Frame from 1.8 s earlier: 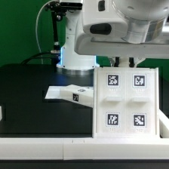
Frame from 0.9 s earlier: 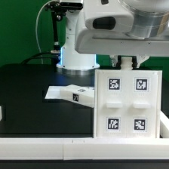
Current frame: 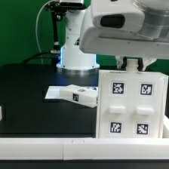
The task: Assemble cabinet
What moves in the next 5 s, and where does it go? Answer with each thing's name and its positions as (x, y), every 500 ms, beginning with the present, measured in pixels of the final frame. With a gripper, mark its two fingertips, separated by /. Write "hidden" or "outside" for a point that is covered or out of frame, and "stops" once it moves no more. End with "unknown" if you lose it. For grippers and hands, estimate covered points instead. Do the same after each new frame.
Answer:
white cabinet body with doors: (131, 108) (135, 109) (135, 110) stops
gripper: (125, 67)/(136, 68) (129, 68)/(141, 68) (130, 69)/(141, 69) (119, 51)/(151, 52) (101, 48)/(140, 47) (96, 52)/(134, 48) (91, 54)/(126, 49) (88, 71)/(121, 65) (87, 77)/(119, 71) (83, 85)/(111, 79) (80, 86)/(108, 80)

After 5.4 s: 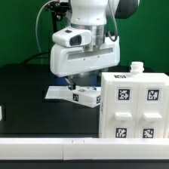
white rectangular cabinet top: (82, 95) (82, 95) (82, 95) (84, 87) (89, 73) (95, 62) (103, 53) (110, 44) (122, 34) (128, 38) (138, 50)
gripper: (74, 89)/(98, 83) (74, 91)/(95, 84) (70, 100)/(89, 93) (73, 100)/(86, 95) (80, 78)/(95, 74) (82, 73)/(98, 69) (98, 46)/(116, 44) (100, 46)/(119, 44) (109, 32)/(131, 29) (114, 42)/(138, 40) (124, 52)/(148, 50)

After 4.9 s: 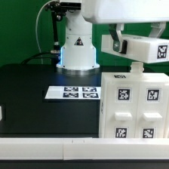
white cabinet body with doors: (135, 111) (135, 111) (135, 111) (135, 111) (134, 111) (133, 111) (133, 111) (136, 110) (139, 110) stops
white rectangular cabinet top: (137, 48) (141, 56) (141, 58) (141, 56) (139, 57) (137, 63) (137, 63) (139, 63) (141, 63) (143, 63) (143, 63)
gripper: (122, 49)/(146, 47) (128, 59)/(152, 56) (129, 61)/(154, 59) (132, 58)/(157, 56) (125, 63)/(149, 61) (125, 68)/(149, 66) (124, 67)/(150, 66) (125, 68)/(156, 68) (128, 67)/(158, 69) (135, 67)/(156, 70) (138, 67)/(155, 70)

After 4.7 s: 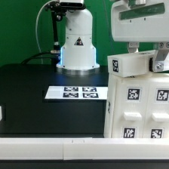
white rectangular cabinet top: (143, 63) (142, 64) (142, 63) (142, 63) (142, 63) (142, 63) (142, 63) (142, 63) (143, 63) (145, 63) (147, 63)
gripper: (137, 67)/(155, 70) (133, 65)/(158, 70) (130, 43)/(167, 43) (129, 44)/outside (135, 45)/outside (146, 47)/(167, 43) (154, 50)/(157, 48) (153, 60)/(146, 55) (148, 65)/(146, 60) (140, 63)/(156, 62) (130, 63)/(161, 63)

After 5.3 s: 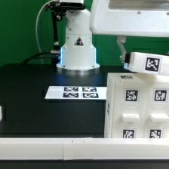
white rectangular cabinet top: (149, 64) (147, 65) (145, 66) (146, 66) (144, 66) stops
gripper: (130, 63)/(163, 64) (130, 65)/(160, 66) (133, 64)/(154, 67) (139, 64)/(148, 67) (139, 53)/(158, 57) (138, 49)/(164, 52) (128, 50)/outside (124, 47)/outside (128, 50)/(164, 44) (143, 55)/(150, 50) (140, 68)/(142, 61)

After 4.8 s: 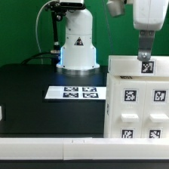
gripper: (144, 59)/(144, 54) (140, 72)/(145, 64) (136, 71)/(148, 67) (130, 70)/(158, 70) (130, 69)/(161, 71) (135, 67)/(162, 70) (139, 68)/(150, 72) (143, 69)/(149, 73) (138, 51)/(166, 55) (130, 52)/outside (128, 53)/outside

